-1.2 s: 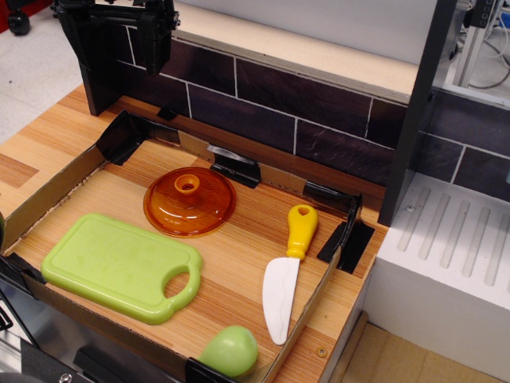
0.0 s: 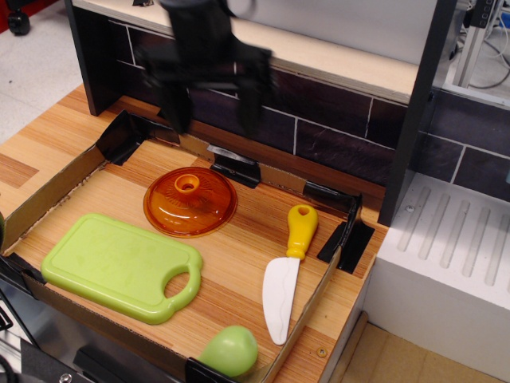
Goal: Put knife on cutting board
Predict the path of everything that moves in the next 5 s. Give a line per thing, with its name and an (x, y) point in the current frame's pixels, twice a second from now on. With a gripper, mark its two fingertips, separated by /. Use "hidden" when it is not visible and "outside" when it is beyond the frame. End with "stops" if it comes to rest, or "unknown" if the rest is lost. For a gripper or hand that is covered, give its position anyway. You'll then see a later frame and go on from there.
toy knife with yellow handle and white blade: (288, 274) (288, 274) (288, 274) (289, 276) (288, 286) (295, 246) (258, 212) (221, 178) (194, 169) (132, 199) (106, 223)
black robot gripper: (180, 132)/(251, 133) (244, 200)/(313, 207) (266, 245)/(333, 250) (283, 235)/(336, 239) (290, 243)/(332, 247) (300, 207)/(343, 214) (283, 182)/(317, 194) (265, 157)/(291, 173) (258, 162)/(270, 184) (189, 191)/(194, 215) (158, 219)/(160, 242)

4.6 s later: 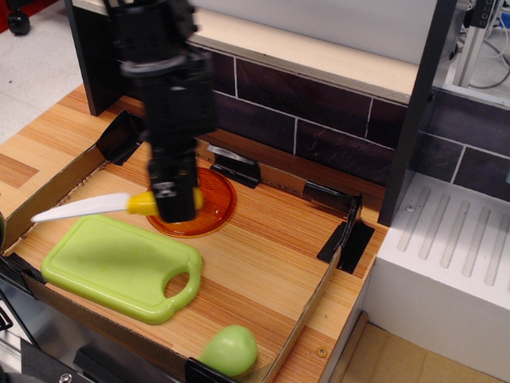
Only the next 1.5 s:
toy knife with yellow handle and white blade: (120, 205) (102, 228) (102, 242) (104, 247)
black robot gripper: (175, 197)/(178, 221) (154, 224)/(155, 248) (155, 235)/(155, 260) (157, 181)/(159, 211)

